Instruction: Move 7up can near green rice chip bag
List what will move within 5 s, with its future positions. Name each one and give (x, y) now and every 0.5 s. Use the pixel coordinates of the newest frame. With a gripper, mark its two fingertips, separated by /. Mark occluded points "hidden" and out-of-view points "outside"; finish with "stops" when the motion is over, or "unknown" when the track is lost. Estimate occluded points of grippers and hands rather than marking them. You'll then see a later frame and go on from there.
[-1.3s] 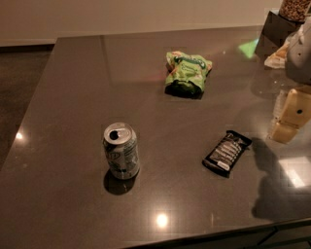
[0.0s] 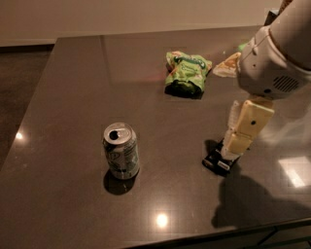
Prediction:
7up can: (121, 151) (121, 151) (121, 151) (121, 151) (121, 151) (121, 149) (123, 142) (127, 132) (141, 116) (157, 104) (169, 95)
robot gripper: (225, 157)/(214, 72) (198, 161)/(187, 79) (170, 165)/(160, 86) (144, 171)/(136, 92) (131, 177)/(124, 98) (121, 162)/(116, 116) (120, 150)/(117, 116) (124, 140)/(122, 107) (138, 122)/(139, 91) (153, 108)/(158, 82) (164, 97)/(170, 74)

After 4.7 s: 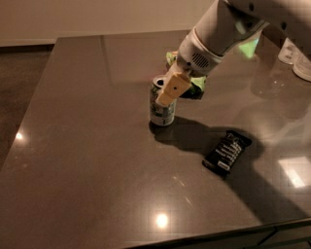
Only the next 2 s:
7up can: (163, 101) (171, 94) (176, 90) (179, 90) (179, 89)
robot gripper: (158, 103)/(164, 79) (166, 96)/(172, 73) (172, 92)/(178, 71) (173, 93)/(180, 68) (170, 98)/(181, 62)

